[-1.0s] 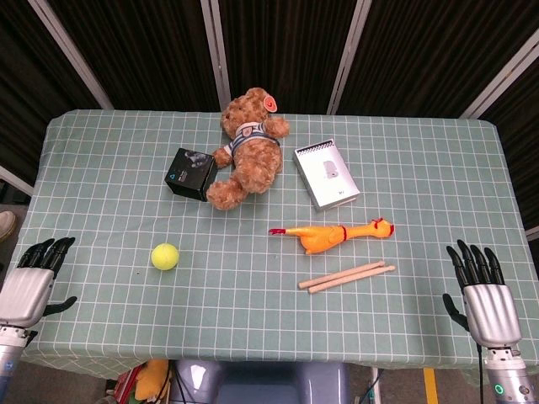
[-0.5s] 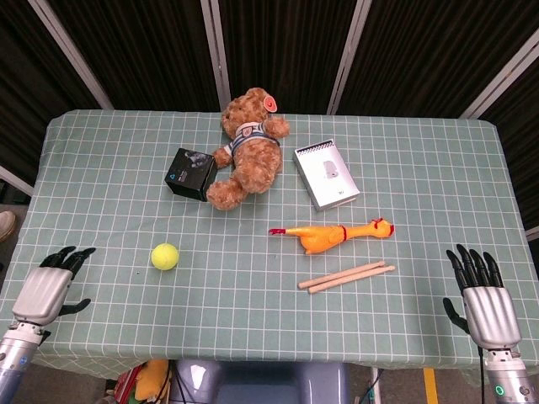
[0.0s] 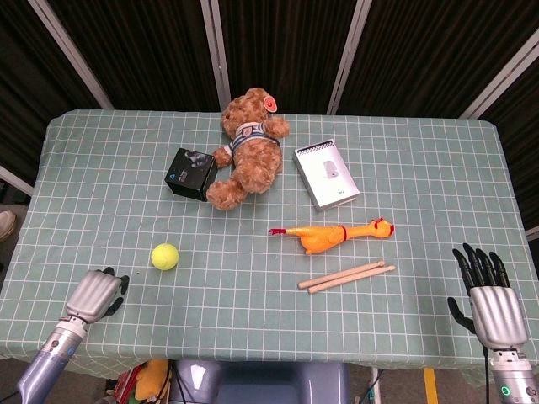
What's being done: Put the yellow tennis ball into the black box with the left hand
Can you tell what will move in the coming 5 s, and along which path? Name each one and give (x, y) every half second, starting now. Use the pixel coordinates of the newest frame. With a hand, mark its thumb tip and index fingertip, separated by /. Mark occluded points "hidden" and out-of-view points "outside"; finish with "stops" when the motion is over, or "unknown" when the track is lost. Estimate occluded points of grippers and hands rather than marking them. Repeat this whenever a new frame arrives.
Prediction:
yellow tennis ball: (165, 257) (165, 257) (165, 251) (168, 238) (163, 222) (163, 215) (169, 199) (173, 195) (179, 188) (184, 181) hidden
left robot hand: (121, 300)/(125, 289) (147, 295)/(150, 285) (157, 285)/(163, 271) (157, 270)/(166, 254) (152, 255)/(160, 239) (152, 243)/(160, 229) (162, 228)/(167, 219) (162, 219)/(166, 211) (162, 219)/(170, 206) (164, 214)/(176, 190) (165, 219)/(178, 191)
right robot hand: (451, 299)/(455, 250) (455, 299)/(461, 249) (458, 298)/(465, 248) (463, 300)/(471, 250) (467, 299)/(476, 249) (469, 299)/(479, 248) (470, 302)/(479, 252) (468, 304)/(478, 253) (468, 305)/(477, 255) (467, 308)/(475, 258) (466, 309)/(474, 259)

